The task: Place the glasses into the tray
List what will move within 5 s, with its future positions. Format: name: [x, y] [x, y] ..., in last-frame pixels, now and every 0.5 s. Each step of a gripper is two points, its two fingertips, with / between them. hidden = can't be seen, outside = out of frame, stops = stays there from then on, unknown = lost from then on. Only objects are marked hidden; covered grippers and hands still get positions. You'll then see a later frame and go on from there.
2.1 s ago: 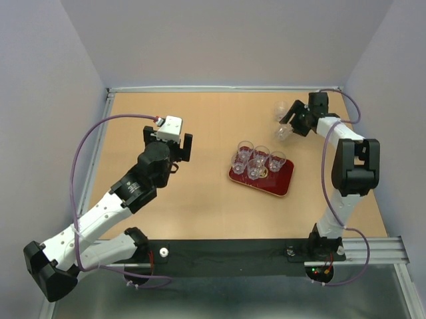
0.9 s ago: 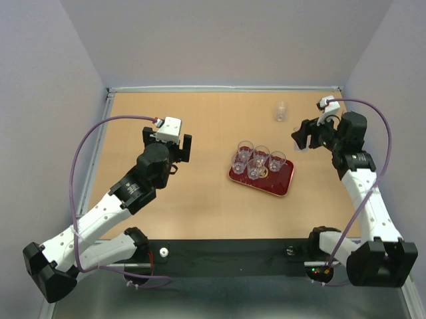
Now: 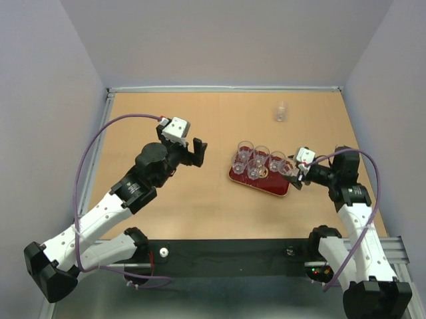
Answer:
clear drinking glass: [289, 167] [287, 167] [287, 169] [287, 170] [287, 170] [283, 170] [274, 171] [271, 176] stops
robot's left gripper: [184, 134]/[206, 143] [252, 163]/[264, 169] [273, 165]/[283, 168] [283, 163]/[289, 165] [284, 166]/[284, 167] [276, 164]/[278, 165] [267, 165]/[268, 166] [266, 170]/[266, 171] [268, 169]/[269, 170] [268, 170]/[269, 171] [265, 168]/[271, 172]
robot's right gripper: [280, 174]/[287, 157] [279, 174]/[285, 156] [279, 177]/[285, 158] [279, 177]/[285, 159] [279, 178]/[285, 160] [277, 182]/[287, 158] [278, 178]/[290, 157] [280, 168]/[296, 153] [283, 164]/[301, 153] stops

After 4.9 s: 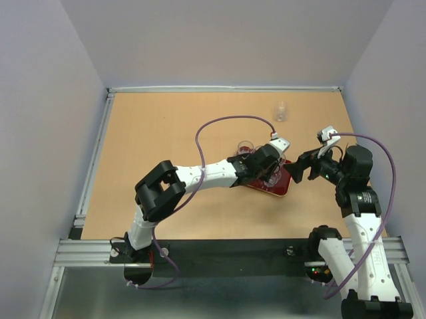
clear drinking glass: [281, 112] [281, 112] [281, 112] [281, 112] [281, 112] [281, 112] [281, 112] [285, 106] [278, 122] [274, 142] [272, 153]
robot's left gripper: [266, 168]/[271, 172] [262, 156]/[274, 164] [232, 142]/[249, 151] [182, 138]/[205, 149] [173, 135]/[197, 144] [176, 135]/[200, 145] [178, 135]/[200, 145] [185, 129]/[206, 138] [224, 140]/[234, 143] [237, 153]/[242, 152] [253, 157]/[258, 154]
robot's right gripper: [284, 164]/[302, 153] [284, 164]/[303, 153] [282, 162]/[300, 154] [284, 130]/[302, 132] [277, 122]/[294, 123] [272, 115]/[289, 116] [273, 113]/[284, 114] [279, 114]/[290, 110] [274, 132]/[281, 120] [271, 154]/[274, 140] [270, 165]/[272, 151]

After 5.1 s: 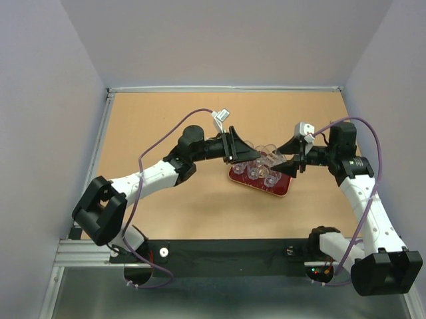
clear drinking glass: [272, 155] [269, 157] [264, 157] [256, 153] [280, 160] [288, 166] [289, 171] [288, 171] [288, 171] [288, 172] [286, 175]
robot's left gripper: [256, 157]/[260, 154] [265, 160]/[266, 160] [255, 157]/[255, 157] [252, 147]/[252, 147] [274, 158]/[274, 158] [285, 162]/[285, 162] [283, 168]/[283, 168] [283, 168]/[283, 168] [282, 167]/[282, 168] [281, 167]/[283, 168] [278, 170]/[281, 172]
robot's right gripper: [270, 166]/[272, 152] [270, 170]/[272, 155] [274, 172]/[282, 148] [306, 158]/[330, 151] [331, 150]/[356, 157] [334, 149]/[359, 158] [335, 149]/[360, 158] stops

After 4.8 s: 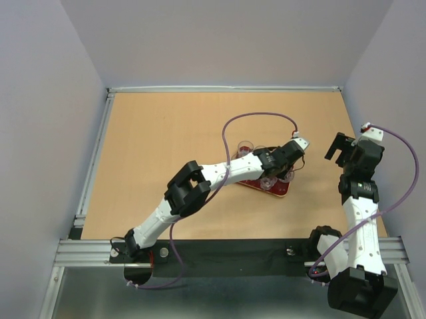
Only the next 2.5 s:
robot's left gripper: [279, 170]/[281, 171] [278, 170]/[281, 172] [277, 165]/[284, 170] [263, 149]/[275, 156] [162, 130]/[187, 131] [137, 140]/[163, 138]
robot's right gripper: [337, 147]/[362, 156] [337, 147]/[362, 156] [337, 146]/[362, 156] [334, 146]/[360, 154] [324, 145]/[348, 150] [334, 140]/[358, 149]

